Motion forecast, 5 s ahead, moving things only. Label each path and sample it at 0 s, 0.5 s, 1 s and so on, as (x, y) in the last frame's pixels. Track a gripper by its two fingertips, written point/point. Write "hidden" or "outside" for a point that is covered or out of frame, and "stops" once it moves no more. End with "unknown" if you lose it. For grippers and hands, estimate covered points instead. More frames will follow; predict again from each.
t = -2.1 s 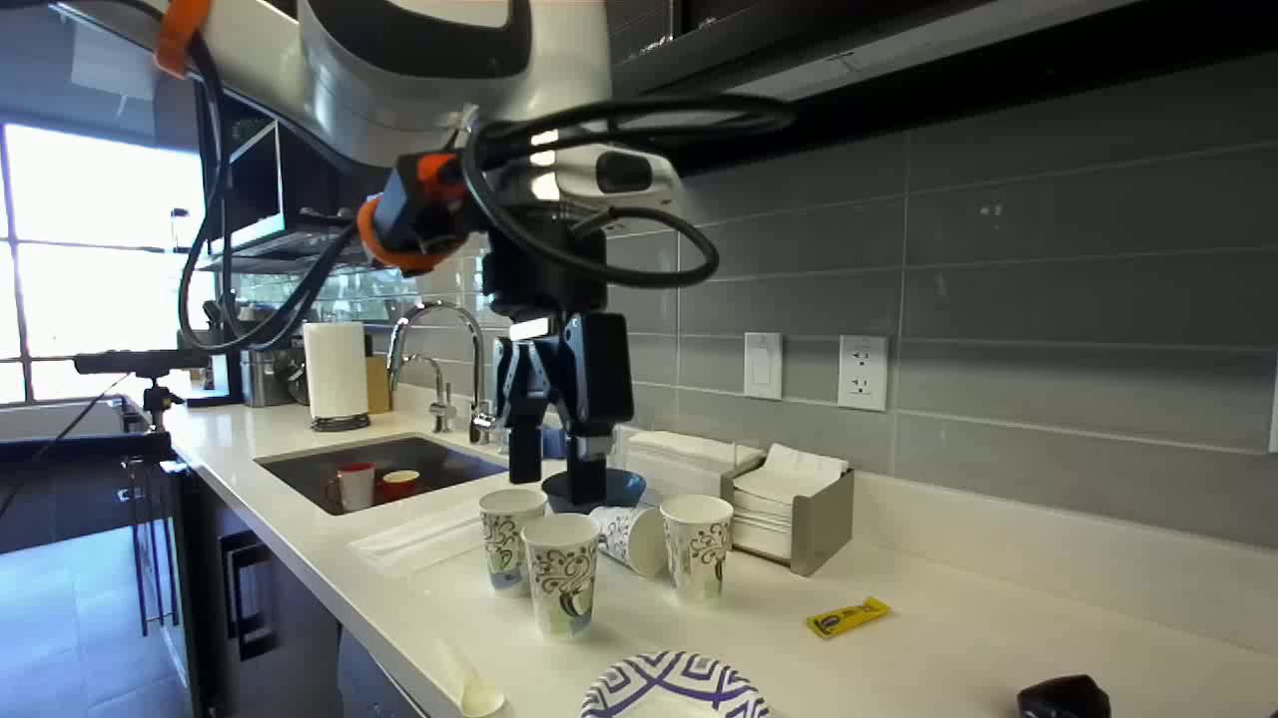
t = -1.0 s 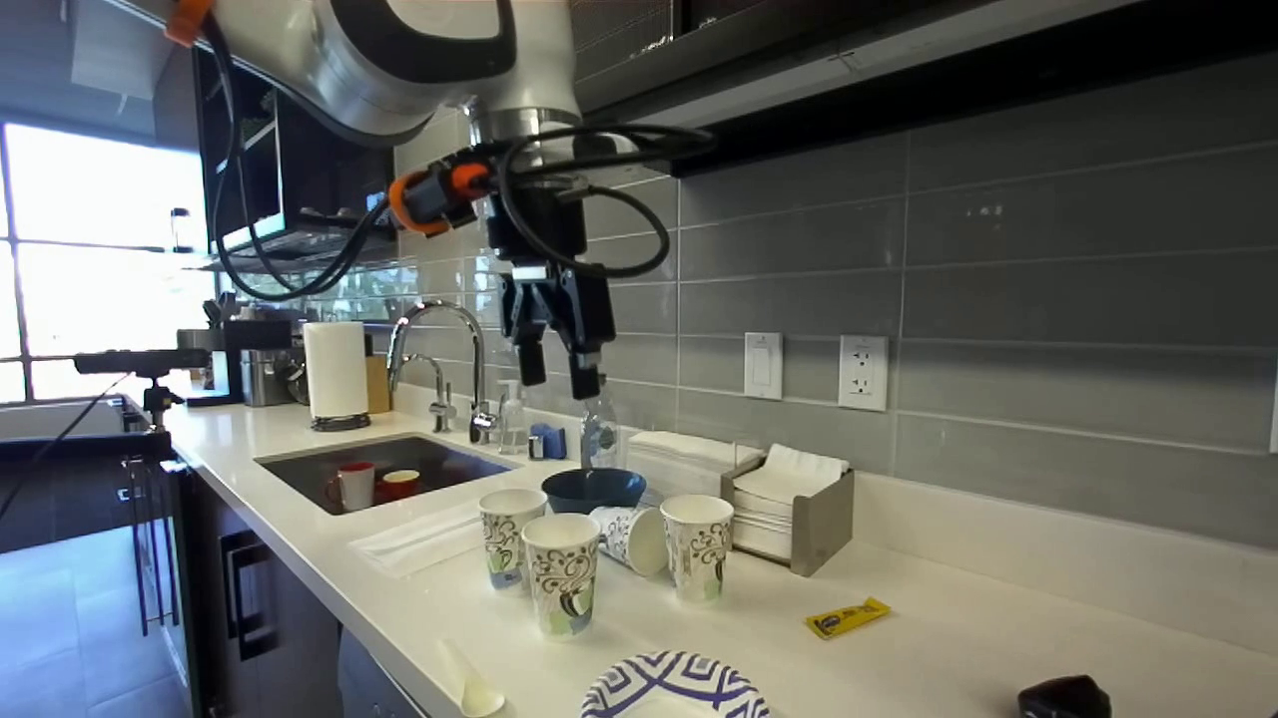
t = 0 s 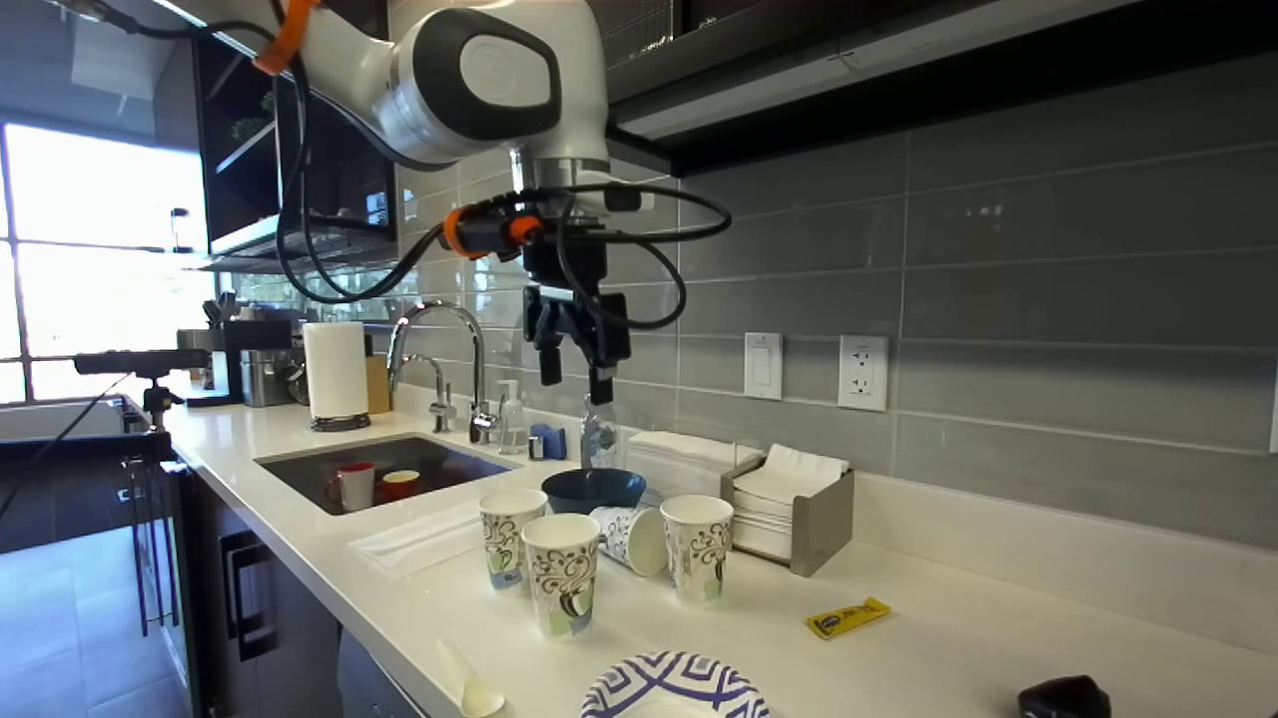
gripper: (601, 402)/(555, 386) (591, 398)/(557, 367) (590, 439)/(561, 401) (591, 447)/(562, 409) (597, 480)/(572, 441) (619, 490)/(596, 451) (616, 501)/(597, 460) (617, 510)/(599, 469) (623, 516)/(603, 475) (635, 523)/(613, 483) (643, 524)/(620, 489)

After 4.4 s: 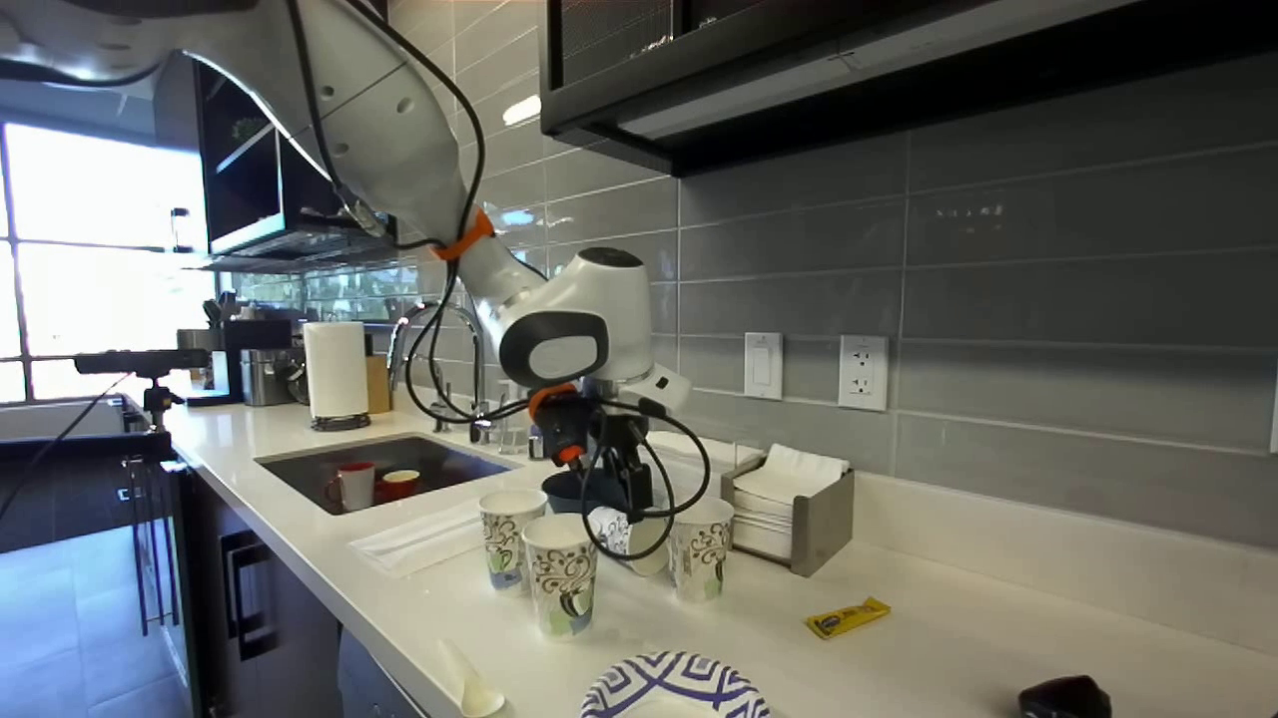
patterned paper cup: (629, 538) (630, 536) (631, 534) (635, 520) (633, 499) (628, 494) (631, 497) (631, 499) (629, 507) (627, 515) (630, 522)
gripper: (632, 521)/(611, 480) (643, 525)/(618, 487) (640, 522)/(627, 501) (643, 492)/(642, 490) (637, 468)/(636, 467) (632, 461)/(630, 460) (632, 460)/(631, 459) (631, 463)/(629, 462) (629, 470)/(628, 470) (625, 477)/(624, 476) (627, 484)/(626, 484)

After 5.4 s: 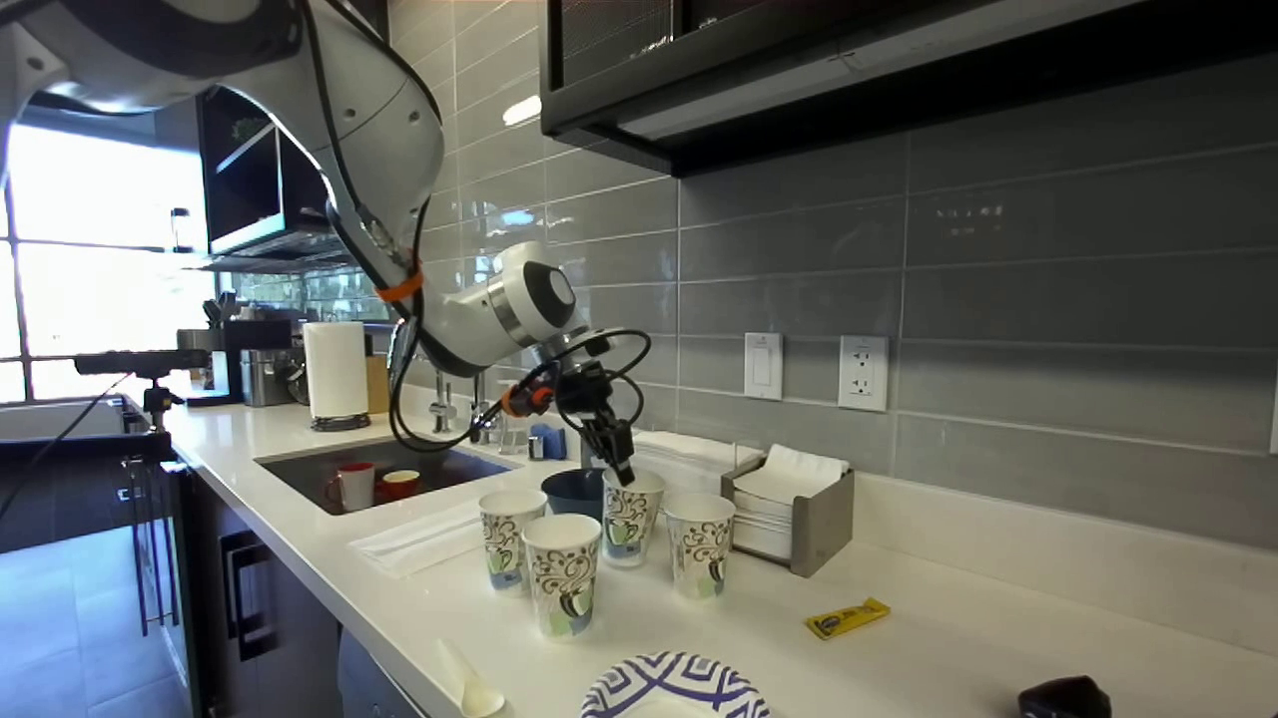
patterned paper cup: (631, 521) (640, 521) (651, 521) (653, 521) (656, 524) (663, 526) stops
gripper: (628, 482)/(627, 482) (638, 485)/(637, 485) (647, 484)/(646, 484) (647, 487)/(646, 487) (649, 490)/(648, 490) (655, 490)/(648, 490) (663, 485)/(641, 486) (662, 486)/(645, 487) (657, 482)/(655, 482) stops

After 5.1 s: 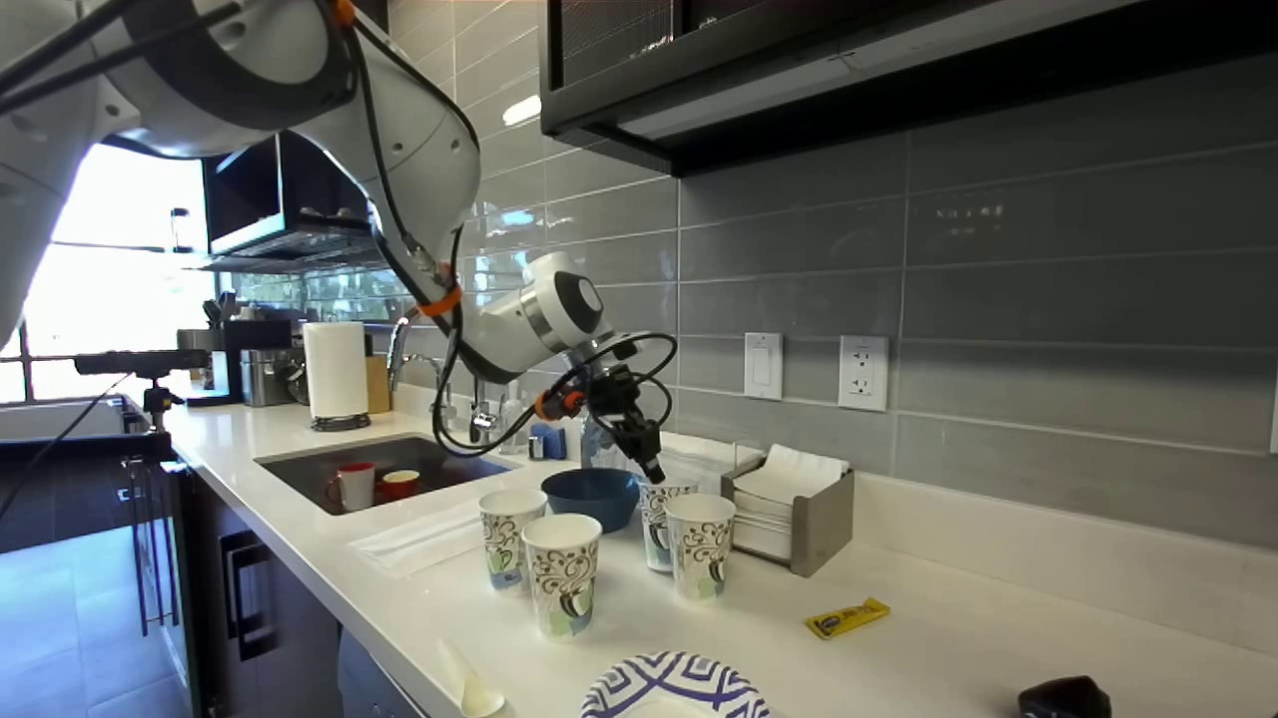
gripper: (657, 480)/(657, 480) (659, 480)/(658, 480) (660, 480)/(659, 479) (660, 478)/(660, 478) (662, 478)/(658, 477) (667, 468)/(653, 462) (649, 426)/(628, 425) (612, 416)/(588, 417) (609, 425)/(585, 426) (590, 435)/(565, 432) (562, 448)/(535, 441)

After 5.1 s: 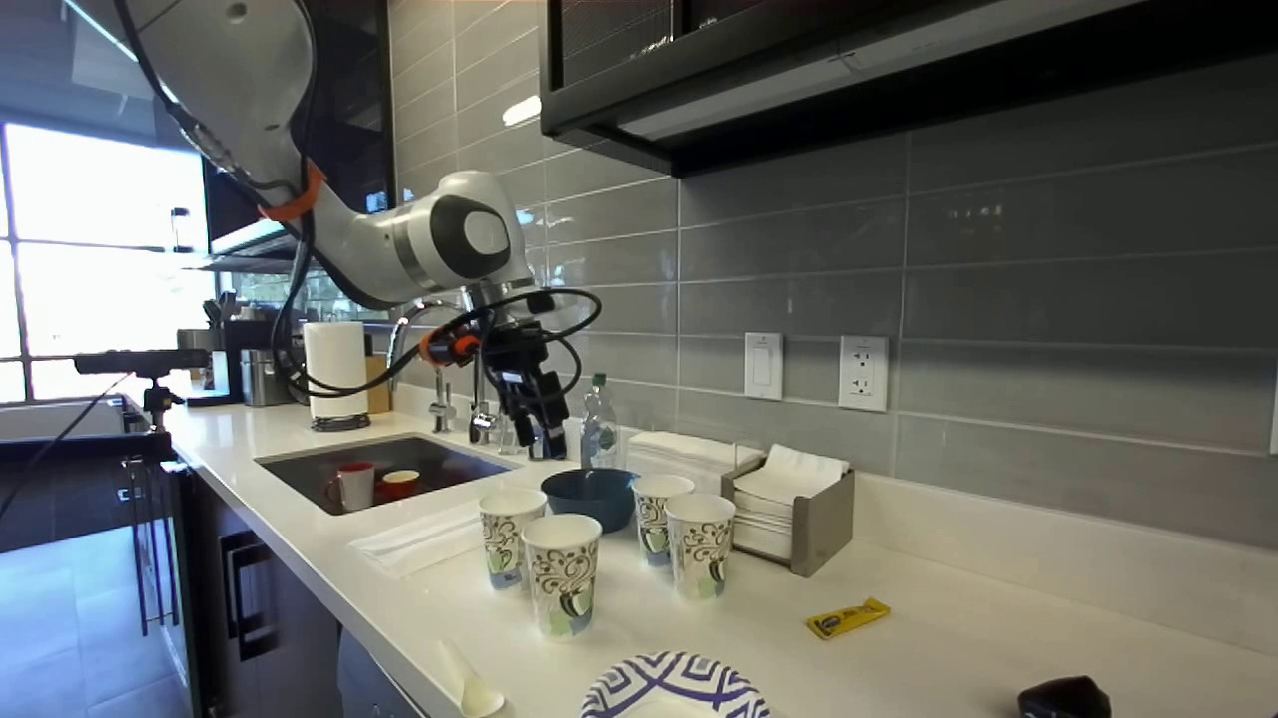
patterned paper cup: (513, 541) (513, 541) (513, 541) (513, 541) (513, 541) (509, 538) (511, 531) (531, 519) (551, 507) (565, 489) (579, 466)
gripper: (558, 452)/(531, 444) (542, 469)/(520, 456) (527, 489)/(509, 472) (524, 503)/(509, 486) (519, 509)/(507, 492) (511, 517)/(507, 510) (514, 512)/(514, 511) (532, 502)/(531, 501) (552, 493)/(552, 492) (573, 461)/(572, 461) (576, 456)/(576, 455)

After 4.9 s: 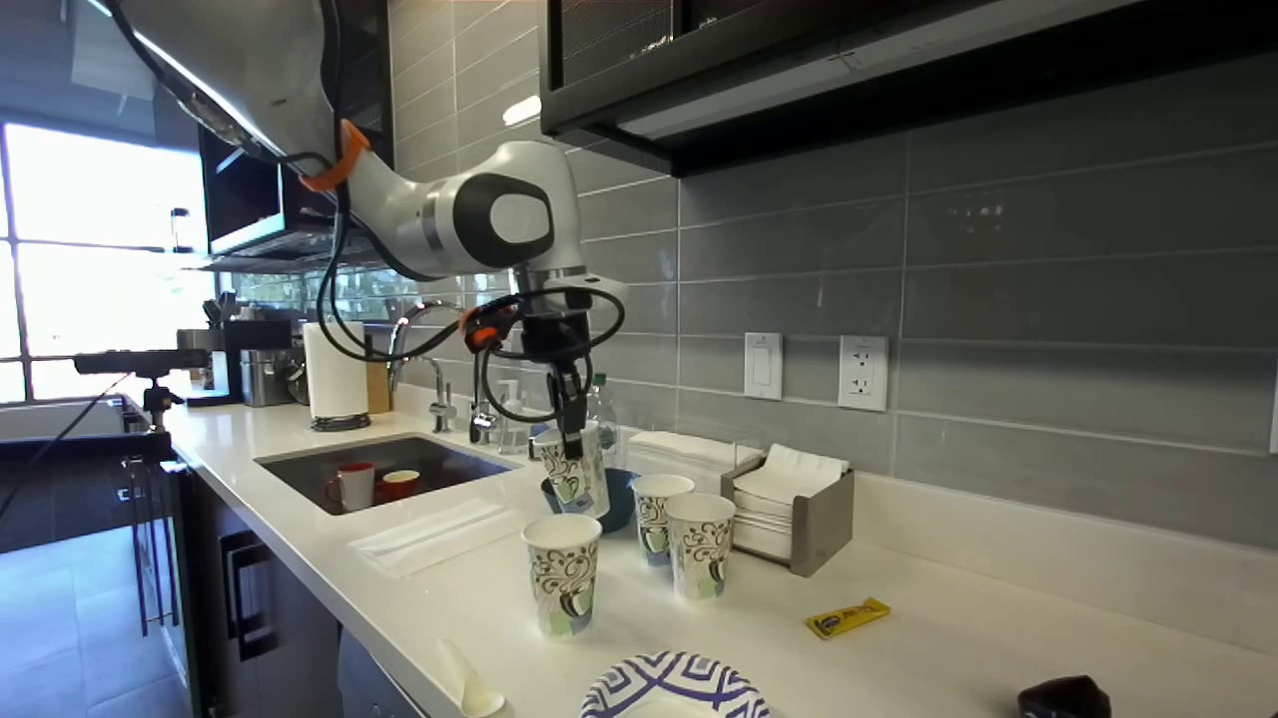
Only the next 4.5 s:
patterned paper cup: (573, 473) (597, 447) (621, 419) (628, 418) (645, 430) (657, 437) (664, 441) (667, 445) (670, 450) (673, 455)
gripper: (575, 457)/(574, 456) (597, 430)/(596, 430) (622, 405)/(621, 404) (629, 402)/(629, 401) (648, 417)/(647, 417) (662, 422)/(662, 421) (666, 424)/(666, 424) (671, 429)/(671, 428) (674, 433)/(674, 432) (682, 434)/(679, 419)

